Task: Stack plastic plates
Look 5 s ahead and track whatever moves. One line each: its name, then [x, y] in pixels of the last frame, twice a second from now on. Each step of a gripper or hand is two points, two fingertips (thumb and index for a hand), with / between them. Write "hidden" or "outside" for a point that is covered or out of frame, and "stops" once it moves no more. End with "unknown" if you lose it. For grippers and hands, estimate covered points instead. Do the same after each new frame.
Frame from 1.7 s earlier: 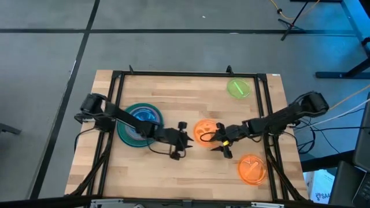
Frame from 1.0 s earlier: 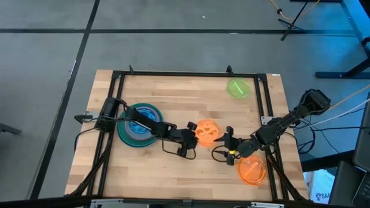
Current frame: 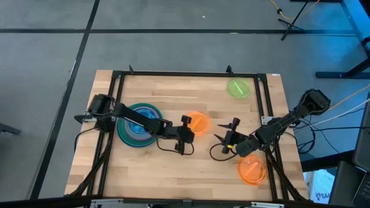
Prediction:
orange plastic plate: [197, 124] [176, 109] [156, 109] [144, 118] [142, 120] stops
robot's left gripper: [195, 135]/[195, 135] [177, 120]/[177, 120] [155, 115]/[155, 115] [146, 127]/[146, 127] [156, 125]/[157, 130] [186, 121]/[186, 127] [195, 115]/[195, 120] [194, 108]/[194, 113] [192, 104]/[192, 109] [192, 108]/[192, 113] [192, 112]/[192, 118]
robot's right gripper: [214, 134]/[217, 125] [216, 127]/[221, 119] [215, 122]/[221, 115] [215, 119]/[221, 113] [214, 119]/[219, 113] [210, 123]/[214, 116] [209, 122]/[213, 115] [214, 103]/[220, 97] [226, 93]/[232, 88] [231, 94]/[236, 91] [230, 96]/[232, 95]

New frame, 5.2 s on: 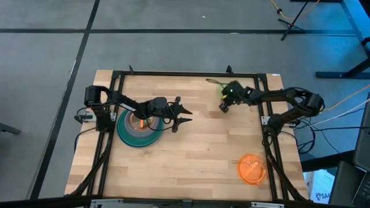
light green plastic plate: [228, 92] [218, 105] [208, 118] [203, 123] [203, 123] [203, 123] [200, 123] [190, 120] [178, 117] [161, 118] [144, 119]
passer-by's hand: outside outside outside outside outside outside outside outside [153, 10]/[154, 16] [221, 34]/[219, 38] [290, 57]/[284, 60]
robot's left gripper: [193, 114]/[192, 120] [193, 116]/[193, 122] [195, 126]/[194, 135] [197, 131]/[196, 139] [204, 133]/[203, 140] [202, 135]/[202, 138] [200, 135]/[200, 135] [191, 131]/[191, 131] [179, 127]/[179, 127] [157, 128]/[157, 128] [147, 131]/[147, 131]
robot's right gripper: [222, 99]/[223, 99] [207, 125]/[207, 124] [206, 139]/[206, 135] [211, 153]/[209, 145] [211, 153]/[210, 145] [211, 149]/[211, 142] [212, 148]/[212, 141] [211, 150]/[210, 142] [209, 148]/[209, 140] stops

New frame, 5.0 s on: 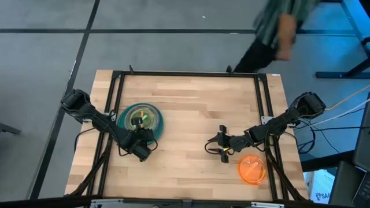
orange plastic plate: [252, 169] [252, 169] [252, 169] [252, 169] [252, 169] [238, 164] [221, 157] [210, 146] stops
passer-by's hand: [290, 57]/[284, 60] outside [334, 91]/[330, 96] outside outside outside outside outside outside outside [353, 83]/[354, 88]
robot's left gripper: [147, 131]/[147, 131] [147, 133]/[147, 136] [165, 150]/[166, 156] [181, 169]/[181, 174] [186, 159]/[186, 165] [187, 155]/[188, 161] [190, 156]/[191, 161] [197, 157]/[198, 163] [200, 156]/[199, 161] [203, 150]/[201, 155] [203, 153]/[202, 157]
robot's right gripper: [208, 149]/[208, 141] [208, 148]/[208, 141] [215, 166]/[213, 158] [238, 188]/[236, 179] [247, 184]/[247, 176] [241, 180]/[241, 175] [225, 172]/[225, 172] [214, 162]/[214, 159] [214, 174]/[213, 165] stops

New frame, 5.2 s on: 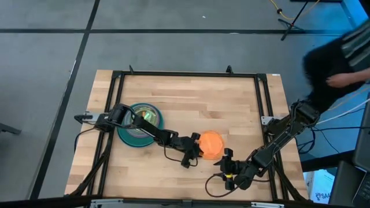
orange plastic plate: [210, 145] [200, 146] [176, 133] [150, 121] [142, 119] stops
passer-by's hand: [327, 79]/[328, 84] [306, 71]/[308, 77] [227, 53]/[230, 58] [155, 41]/[158, 47] [105, 29]/[109, 34] [42, 8]/[47, 10] outside outside outside outside outside
robot's left gripper: [203, 154]/[202, 157] [199, 158]/[199, 158] [179, 146]/[179, 146] [156, 134]/[156, 134] [148, 129]/[149, 129] [154, 131]/[155, 136] [164, 122]/[164, 124] [158, 114]/[158, 114] [150, 115]/[150, 115] [147, 112]/[147, 112] [146, 111]/[146, 111]
robot's right gripper: [214, 174]/[214, 165] [217, 177]/[217, 168] [222, 175]/[221, 166] [222, 172]/[222, 163] [222, 167]/[223, 159] [222, 165]/[222, 157] [220, 140]/[220, 132] [224, 116]/[224, 114] [230, 112]/[230, 112] [233, 106]/[233, 106] [232, 107]/[232, 107]

